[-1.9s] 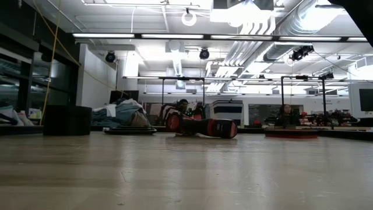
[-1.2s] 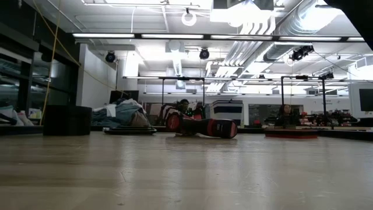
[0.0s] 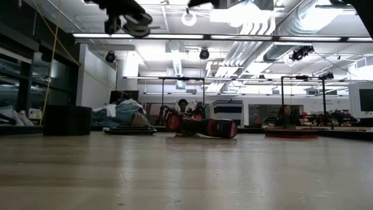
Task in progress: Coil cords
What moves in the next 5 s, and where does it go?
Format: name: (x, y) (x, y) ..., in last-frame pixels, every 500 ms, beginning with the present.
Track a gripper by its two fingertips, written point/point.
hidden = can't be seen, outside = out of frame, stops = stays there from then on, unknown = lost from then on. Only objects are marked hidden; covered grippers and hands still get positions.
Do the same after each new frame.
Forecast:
white cord: (138, 25) (134, 80) (140, 126) (167, 131) (167, 131) (162, 135) (159, 137) stops
robot's left gripper: (143, 11)/(143, 11) (137, 83)/(137, 83) (144, 120)/(144, 120) (182, 126)/(182, 126) (178, 134)/(182, 126) (176, 135)/(181, 121) (167, 121)/(171, 107) (136, 71)/(139, 61) (117, 48)/(117, 48) (108, 38)/(108, 38) (111, 33)/(111, 33)
robot's right gripper: (185, 3)/(185, 3) (198, 69)/(198, 69) (209, 107)/(209, 107) (215, 116)/(215, 116) (215, 118)/(215, 118) (218, 120)/(219, 122) (236, 125)/(236, 127) (237, 70)/(240, 71) (254, 53)/(254, 53) (236, 57)/(236, 57) (220, 71)/(220, 71)

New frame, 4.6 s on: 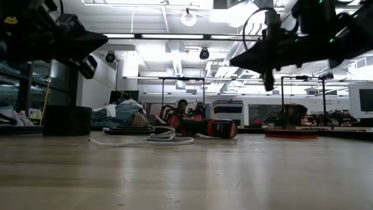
robot's left gripper: (108, 39)/(108, 39) (111, 33)/(111, 33) (113, 42)/(113, 42) (112, 61)/(112, 61) (110, 69)/(110, 69) (108, 63)/(108, 63) (95, 39)/(95, 39) (84, 36)/(84, 36) (76, 32)/(76, 32) (75, 37)/(75, 37) (76, 38)/(76, 38)
robot's right gripper: (231, 63)/(231, 63) (228, 67)/(228, 67) (259, 64)/(259, 64) (269, 84)/(269, 84) (274, 82)/(274, 82) (282, 67)/(282, 67) (285, 57)/(285, 57) stops

